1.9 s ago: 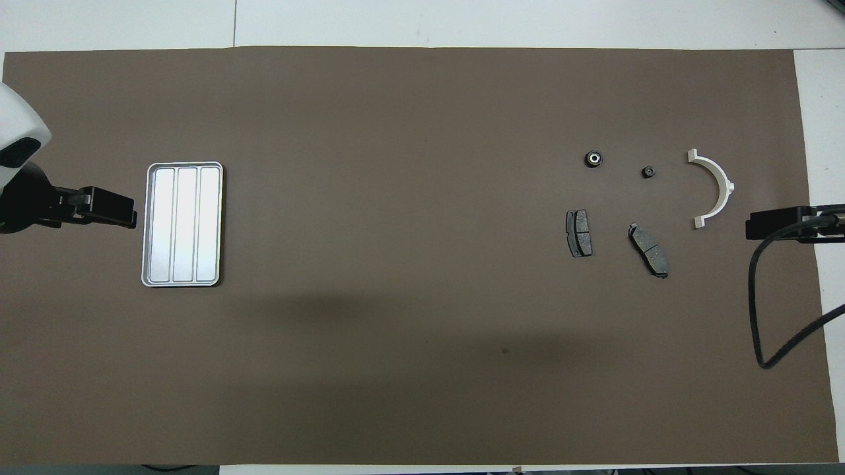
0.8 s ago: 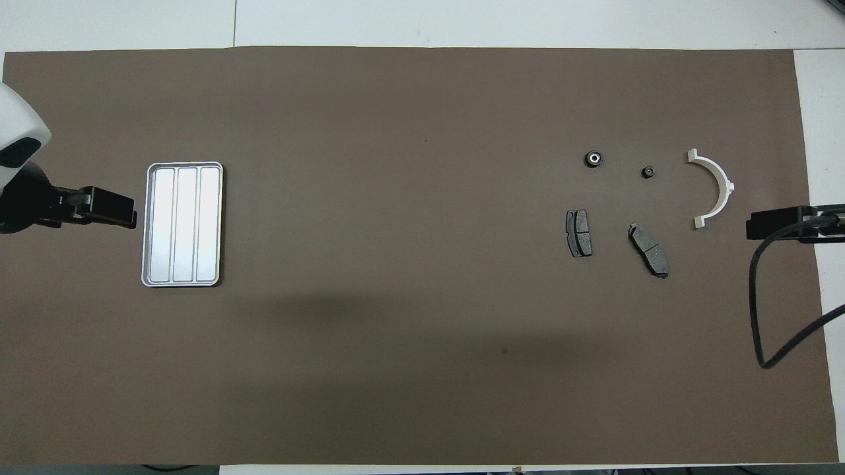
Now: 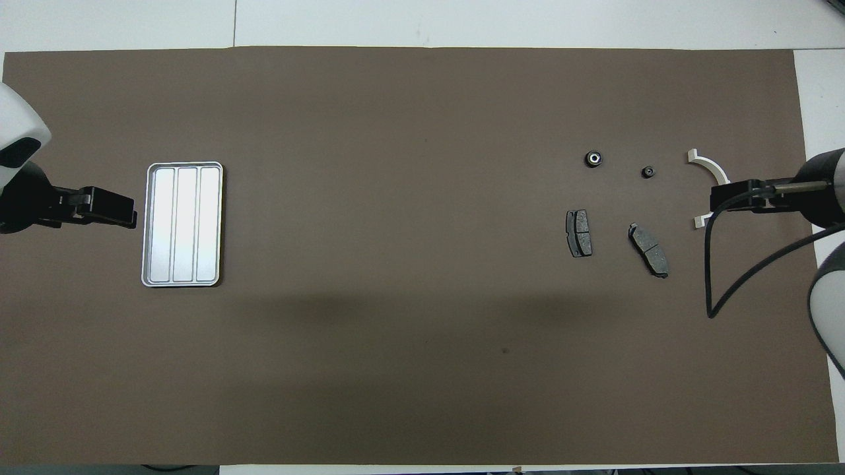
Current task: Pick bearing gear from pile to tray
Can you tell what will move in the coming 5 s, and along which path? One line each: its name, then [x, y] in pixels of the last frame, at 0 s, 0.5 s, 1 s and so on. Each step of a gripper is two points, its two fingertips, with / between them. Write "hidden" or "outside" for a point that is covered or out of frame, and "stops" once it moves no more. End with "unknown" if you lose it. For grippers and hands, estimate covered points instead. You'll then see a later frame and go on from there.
robot's right gripper: [775, 194]/[704, 195] [750, 182]/[684, 180] [706, 165]/[648, 162] [664, 158]/[612, 153] [641, 162]/[595, 149] [610, 167]/[568, 152] [608, 168]/[566, 154] [609, 173]/[572, 159] [611, 168]/[574, 153] [610, 166]/[577, 152] [603, 163]/[581, 154]

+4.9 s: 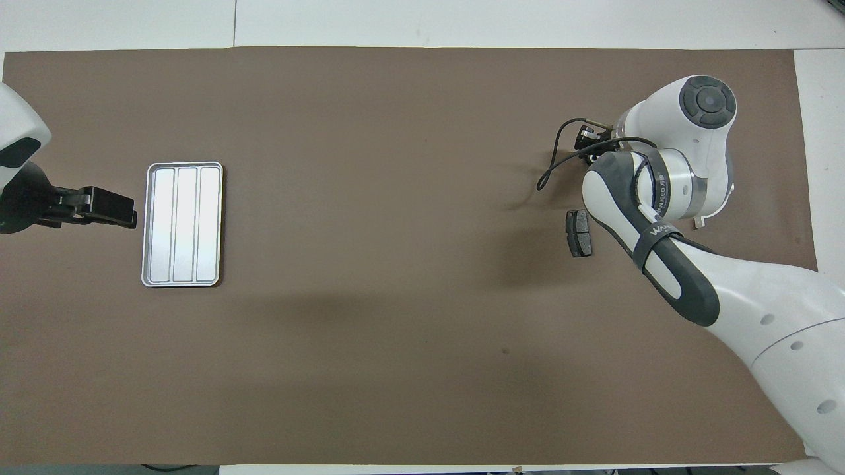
robot's left gripper: [128, 219]/[56, 219] [128, 219]/[56, 219] [128, 219]/[56, 219] [128, 219]/[56, 219] [128, 219]/[56, 219] [128, 219]/[55, 219] [120, 218]/[47, 220] [109, 219]/[36, 223] stops
robot's right gripper: [603, 163]/[582, 154] [598, 161]/[583, 155] [598, 161]/[583, 155] [608, 161]/[592, 156] [614, 161]/[594, 157] [539, 197]/[518, 189] [445, 249]/[426, 236] [406, 288]/[389, 278] [410, 297]/[394, 288] stops

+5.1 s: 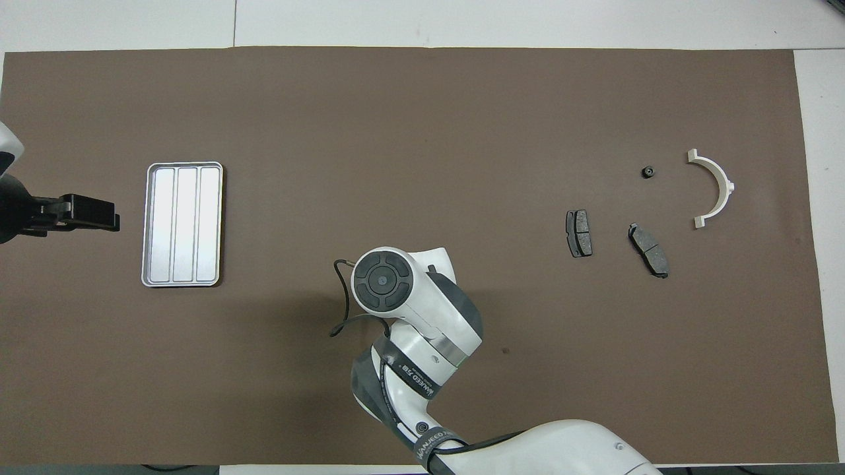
robot's left gripper: [110, 222]/[40, 227] [113, 218]/[43, 232] [163, 198]/[105, 238] [318, 229]/[288, 289] [395, 270]/[378, 326] [406, 278]/[391, 330] [410, 276]/[395, 324] [406, 265]/[393, 311] [402, 258]/[389, 303] [406, 265]/[393, 309] [412, 271]/[398, 315]
robot's right gripper: [411, 291]/[395, 283] [439, 267]/[399, 241] [538, 207]/[487, 186] [656, 177]/[603, 161] [683, 174]/[632, 161] [677, 172]/[634, 161] [669, 171]/[628, 160] [669, 171]/[628, 160] [669, 172]/[634, 162] [660, 171]/[635, 164] [650, 168]/[639, 165]

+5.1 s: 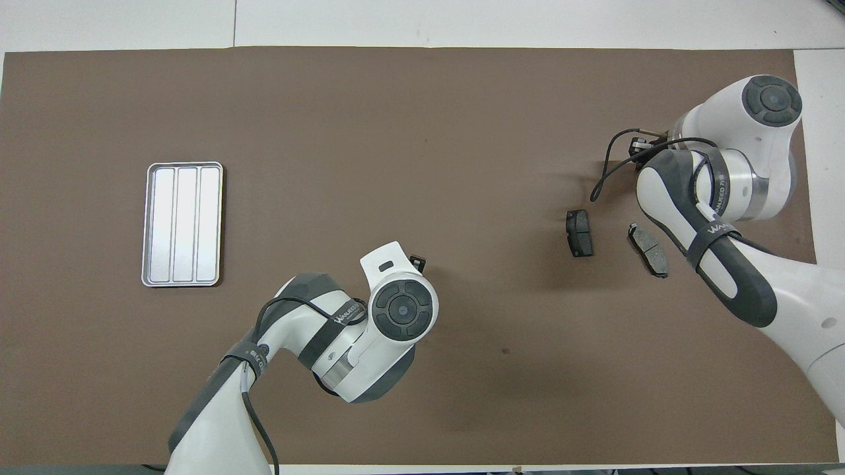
larger black bearing gear: hidden hidden hidden hidden hidden hidden hidden [128, 226] [130, 247] [145, 249] [160, 249]
robot's left gripper: [412, 272]/[398, 316] [410, 276]/[397, 315] [408, 281]/[401, 304] [406, 278]/[401, 295] [394, 260]/[387, 277] [336, 241]/[326, 258] [208, 217]/[188, 227] [90, 236]/[67, 236] [125, 249]/[104, 248] [146, 250]/[126, 249] [167, 249]/[148, 248]
robot's right gripper: [650, 168]/[639, 165] [650, 172]/[639, 168] [670, 171]/[657, 168] [682, 170]/[668, 168] [688, 171]/[673, 168] [683, 171]/[668, 169] [603, 185]/[589, 180] [474, 221]/[462, 213] [412, 254]/[401, 247] [406, 264]/[396, 258] [415, 265]/[405, 260]

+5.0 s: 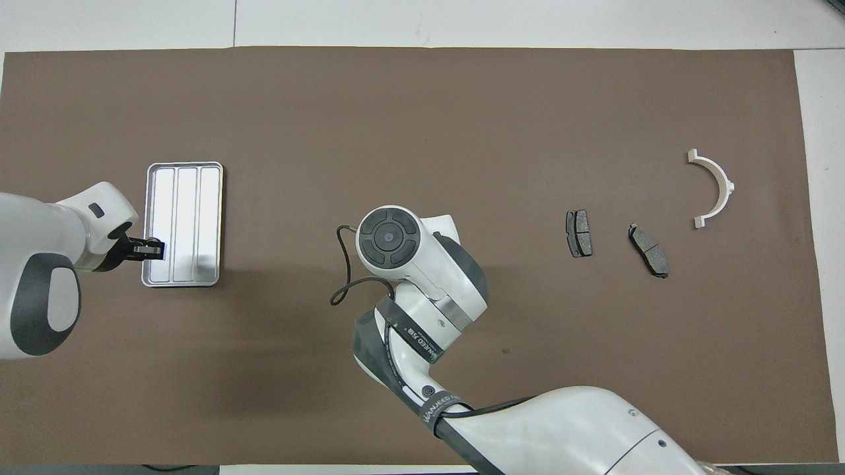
larger black bearing gear: [160, 249] [177, 247] [183, 247] [184, 246] [184, 245] [184, 245] [184, 245] hidden [184, 245] stops
robot's left gripper: [167, 249]/[148, 248] [176, 249]/[157, 248] [181, 248]/[163, 247] [184, 248]/[167, 247] [189, 248]/[169, 248] [184, 232]/[135, 231] [287, 217]/[229, 228] [382, 241]/[327, 245] [408, 265]/[358, 266] [424, 274]/[377, 275] [429, 274]/[383, 274]
robot's right gripper: [415, 265]/[405, 260] [415, 265]/[405, 259] [443, 245]/[409, 221] [495, 200]/[452, 170] [564, 168]/[513, 150] [625, 147]/[570, 147] [684, 160]/[624, 168] [739, 191]/[670, 200] [779, 222]/[704, 231] [773, 230]/[700, 238] [773, 227]/[699, 236]

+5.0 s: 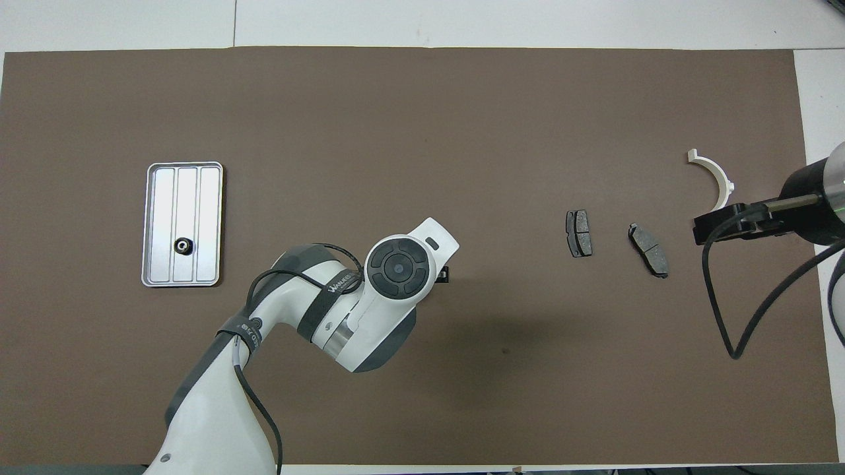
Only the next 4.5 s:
smaller black bearing gear: hidden hidden hidden hidden hidden hidden [202, 184] [138, 189] [170, 191] [184, 195]
robot's left gripper: [429, 274]/[383, 274] [428, 269]/[383, 269] [420, 266]/[389, 266] [410, 266]/[399, 266] [384, 234]/[372, 235] [262, 196]/[248, 196] [94, 181]/[80, 179] [141, 187]/[129, 185] [165, 188]/[153, 186] [175, 192]/[164, 190]

